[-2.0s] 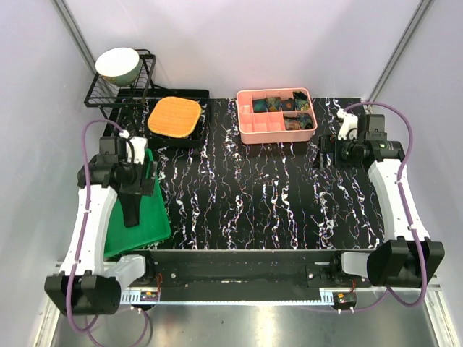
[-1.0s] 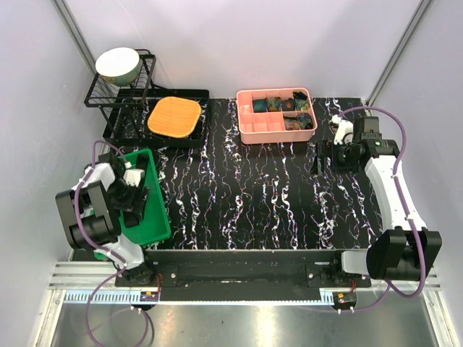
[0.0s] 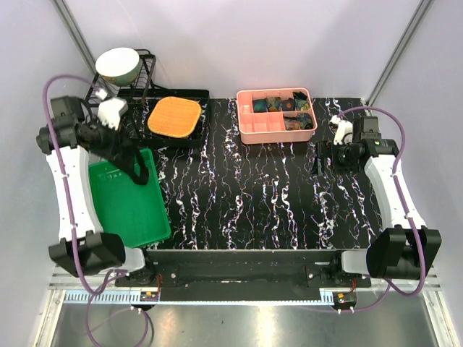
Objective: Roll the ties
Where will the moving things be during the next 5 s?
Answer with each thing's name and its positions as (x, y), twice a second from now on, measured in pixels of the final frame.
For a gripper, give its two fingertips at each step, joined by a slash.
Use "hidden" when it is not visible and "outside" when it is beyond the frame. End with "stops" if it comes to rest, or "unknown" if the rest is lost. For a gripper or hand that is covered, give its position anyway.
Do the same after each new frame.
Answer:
black tie: (132, 163) (222, 161) (256, 207) (245, 210) (245, 210) (245, 207) (247, 202) (261, 192) (279, 197) (284, 194) (282, 185)
left gripper: (129, 151)/(124, 153) (220, 126)/(216, 131) (231, 177)/(227, 180) (221, 184)/(217, 187) (221, 185)/(217, 187) (221, 185)/(217, 188) (219, 183)/(214, 185) (211, 173)/(201, 177) (244, 194)/(232, 196) (245, 195)/(233, 198) (207, 189)/(197, 197)
right gripper: (312, 173)/(321, 174) (311, 174)/(320, 176) (308, 180)/(317, 182) (278, 188)/(288, 192) (242, 196)/(251, 200) (238, 194)/(246, 198) (243, 187)/(250, 191) (280, 169)/(284, 172) (300, 183)/(304, 184) (291, 177)/(295, 179) (274, 166)/(277, 169)

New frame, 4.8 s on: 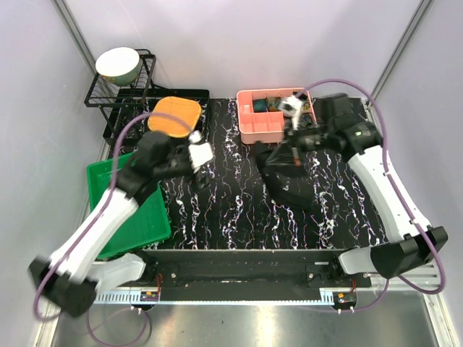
black tie: (282, 179) (283, 196) (284, 209) (285, 209) (288, 212) (285, 207) (276, 194) (276, 194) (279, 194) (281, 203) (288, 197)
left gripper: (209, 181)/(198, 189) (204, 202)/(196, 211) (202, 220)/(195, 228) (203, 220)/(198, 226) (204, 213)/(200, 216) (202, 204)/(197, 207) (195, 199)/(189, 204) (200, 186)/(192, 192) (202, 200)/(195, 204) (199, 201)/(193, 204) (197, 198)/(191, 201)
right gripper: (265, 160)/(268, 164) (288, 176)/(291, 179) (307, 190)/(311, 192) (311, 195)/(316, 197) (313, 196)/(319, 198) (316, 195)/(323, 197) (321, 192)/(328, 193) (337, 188)/(346, 188) (340, 189)/(344, 189) (346, 198)/(351, 199) (358, 178)/(366, 181)

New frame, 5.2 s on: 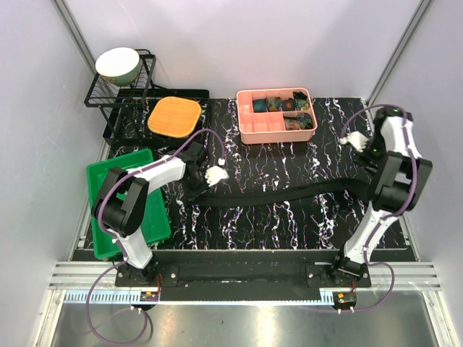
black tie: (291, 193) (291, 193) (291, 189) (291, 189) (292, 189) (298, 189) (302, 193) (303, 194) (310, 196) (318, 198) (318, 198)
left gripper: (197, 197)/(191, 200) (196, 197)/(190, 200) (195, 192)/(190, 195) (199, 193)/(193, 196) (206, 195)/(200, 198) (197, 190)/(191, 193) (206, 193)/(196, 197) (208, 178)/(197, 186) (214, 197)/(204, 201) (239, 205)/(227, 206) (258, 208)/(246, 209)
right gripper: (363, 168)/(372, 172) (361, 177)/(370, 178) (362, 171)/(367, 173) (363, 168)/(371, 169) (363, 180)/(370, 180) (382, 183)/(387, 185) (384, 160)/(392, 165) (330, 172)/(339, 174) (317, 193)/(322, 192) (327, 197)/(332, 195) (326, 155)/(335, 158)

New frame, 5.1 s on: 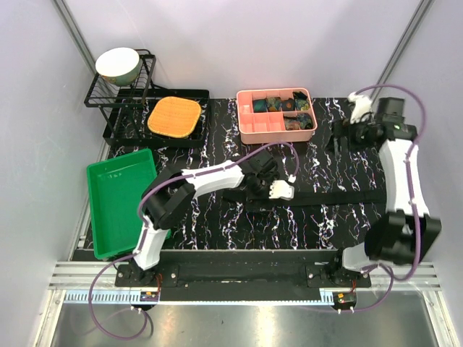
left gripper: (260, 208)/(248, 209) (261, 206)/(252, 207) (262, 207)/(253, 207) (271, 204)/(262, 205) (282, 199)/(272, 200) (289, 202)/(278, 203) (298, 202)/(288, 204) (305, 200)/(295, 201) (279, 190)/(267, 193) (247, 182)/(233, 187) (247, 195)/(237, 197)
right gripper: (326, 150)/(336, 153) (319, 150)/(331, 157) (312, 170)/(325, 174) (313, 172)/(327, 176) (317, 170)/(331, 174) (321, 170)/(335, 176) (337, 165)/(350, 171) (345, 164)/(358, 171) (324, 169)/(335, 176) (296, 177)/(306, 182) (291, 182)/(301, 188)

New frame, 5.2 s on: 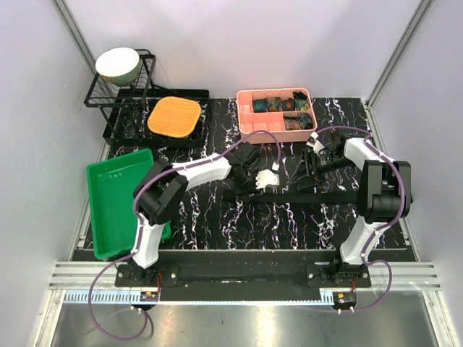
left gripper: (247, 199)/(239, 200) (244, 204)/(235, 205) (236, 203)/(225, 204) (228, 200)/(217, 201) (224, 193)/(216, 194) (236, 194)/(230, 194) (249, 195)/(242, 195) (250, 196)/(243, 196) (251, 197)/(244, 197) (249, 197)/(241, 196) (246, 197)/(239, 196)
right gripper: (289, 184)/(299, 190) (279, 188)/(285, 194) (264, 192)/(269, 196) (254, 195)/(258, 197) (253, 195)/(257, 198) (253, 195)/(258, 198) (254, 194)/(258, 197) stops

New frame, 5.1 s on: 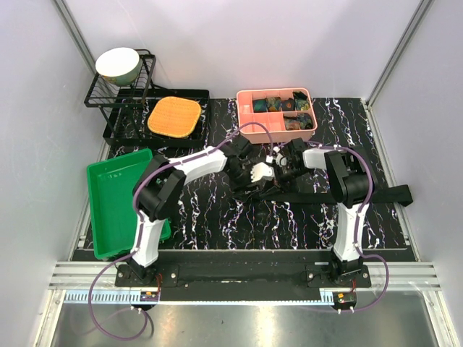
left gripper: (246, 197)/(238, 196) (248, 194)/(240, 193) (253, 192)/(245, 190) (256, 194)/(247, 192) (257, 196)/(248, 194) (256, 196)/(248, 194) (256, 196)/(247, 194) (256, 197)/(247, 196) (254, 199)/(245, 198) (255, 198)/(246, 197) (258, 196)/(249, 195)

